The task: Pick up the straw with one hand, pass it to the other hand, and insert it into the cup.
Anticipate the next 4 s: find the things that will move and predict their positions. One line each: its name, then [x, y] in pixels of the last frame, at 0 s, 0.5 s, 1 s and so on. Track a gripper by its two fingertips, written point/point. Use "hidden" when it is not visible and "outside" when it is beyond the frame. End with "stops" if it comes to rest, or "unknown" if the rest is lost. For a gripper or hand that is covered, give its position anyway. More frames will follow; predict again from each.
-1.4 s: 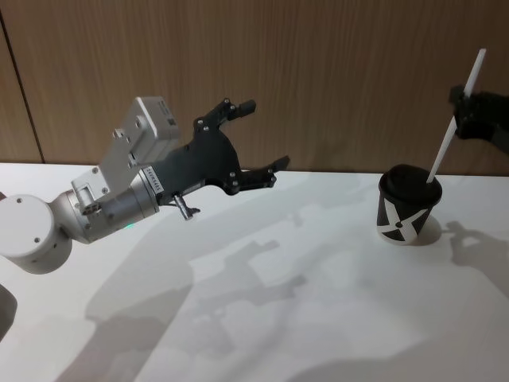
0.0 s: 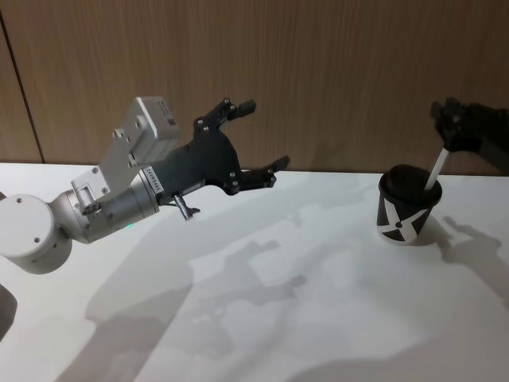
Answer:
robot's left gripper: [255, 103]/[287, 157] [255, 103]/[287, 157] [255, 103]/[287, 157] [255, 103]/[287, 158] [257, 92]/[291, 145] [251, 64]/[291, 113] [262, 57]/[300, 104] [288, 70]/[320, 119] [298, 75]/[328, 125]
robot's right gripper: [436, 106]/[447, 103] [422, 110]/[457, 98] [416, 114]/[464, 96] [416, 114]/[465, 96] [422, 104]/[474, 85] [430, 103]/[487, 80] [417, 128]/[474, 101] [408, 143]/[463, 114] [405, 147]/[459, 118]

